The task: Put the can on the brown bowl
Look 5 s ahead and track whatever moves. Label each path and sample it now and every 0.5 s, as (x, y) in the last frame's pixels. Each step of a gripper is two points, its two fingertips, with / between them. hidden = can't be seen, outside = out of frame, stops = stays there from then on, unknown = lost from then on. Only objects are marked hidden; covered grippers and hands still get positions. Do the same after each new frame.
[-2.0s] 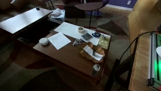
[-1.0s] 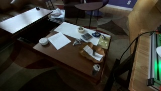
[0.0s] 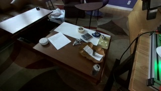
gripper: (145, 9)/(150, 18) (131, 17)/(128, 23) (113, 39)/(104, 43) (114, 45)/(104, 49) (109, 58)/(98, 62) (105, 65)/(95, 69) (105, 65)/(96, 70) (107, 66)/(98, 73) (104, 66)/(97, 73) (103, 66)/(95, 73) (101, 66)/(94, 72)

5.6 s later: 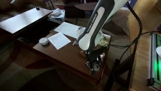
silver drink can: (95, 70) (89, 66) (87, 59) (87, 52) (87, 44) (87, 43) (87, 43) (87, 43) (87, 43) (88, 43) (91, 43)
gripper: (100, 67)/(95, 71) (93, 62)/(87, 65) (86, 55)/(79, 56) (87, 41)/(80, 40) (91, 43)/(85, 43) (91, 43)/(85, 43) (91, 43)/(85, 43) (91, 43)/(85, 43) (91, 43)/(85, 43) (92, 42)/(86, 43) (96, 42)/(90, 42)

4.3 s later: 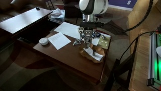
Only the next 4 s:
silver drink can: (87, 43) (91, 43) (91, 44) (91, 45) (90, 46) (91, 47) stops
gripper: (91, 43)/(85, 43) (95, 41)/(89, 42) (97, 44)/(92, 44) (96, 44)/(90, 44) (94, 45)/(89, 46) (95, 45)/(89, 46) (96, 46)/(90, 47) (97, 45)/(89, 46) (97, 41)/(89, 42)

